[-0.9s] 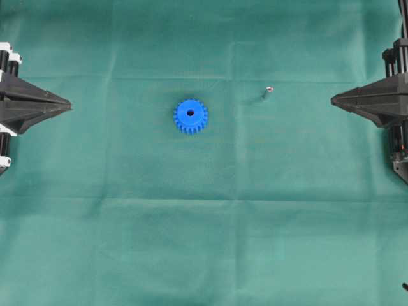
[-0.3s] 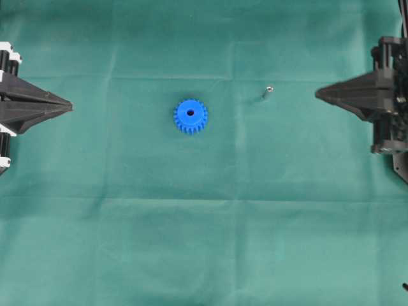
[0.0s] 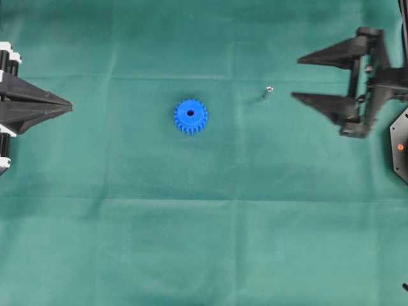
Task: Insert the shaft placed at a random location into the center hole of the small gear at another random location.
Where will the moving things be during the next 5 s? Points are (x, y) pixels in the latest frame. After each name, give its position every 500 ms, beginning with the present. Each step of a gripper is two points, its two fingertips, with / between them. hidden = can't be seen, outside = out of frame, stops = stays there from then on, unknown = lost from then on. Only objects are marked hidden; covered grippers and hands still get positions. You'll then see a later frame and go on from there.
small metal shaft: (268, 92) (268, 92) (268, 92) (268, 91) (267, 89) (270, 80) (245, 86) (214, 92) (190, 96) (190, 101) (189, 103)
robot's right gripper: (286, 98)/(293, 54) (264, 94)/(274, 58) (260, 101)/(270, 69) (264, 88)/(265, 83) (262, 86)/(263, 81) (265, 76)/(267, 70) (253, 81)/(254, 75) (203, 88)/(204, 82) (181, 94)/(182, 88) (182, 98)/(183, 92) (181, 101)/(182, 95)

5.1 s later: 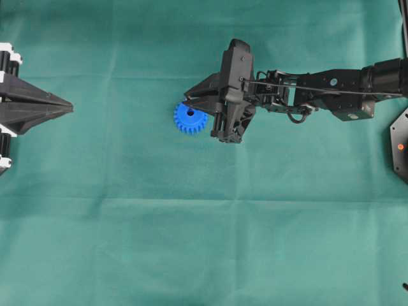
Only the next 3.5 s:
small metal shaft: (189, 103) (189, 103) (189, 104) (189, 106) (189, 105) (189, 104) (189, 107) (190, 112)
robot's right gripper: (181, 101)/(182, 95) (182, 96)/(183, 90) (182, 102)/(182, 96) (181, 104)/(182, 99) (180, 103)/(181, 98) (180, 101)/(181, 96) (180, 105)/(181, 100) (183, 113)/(184, 107)

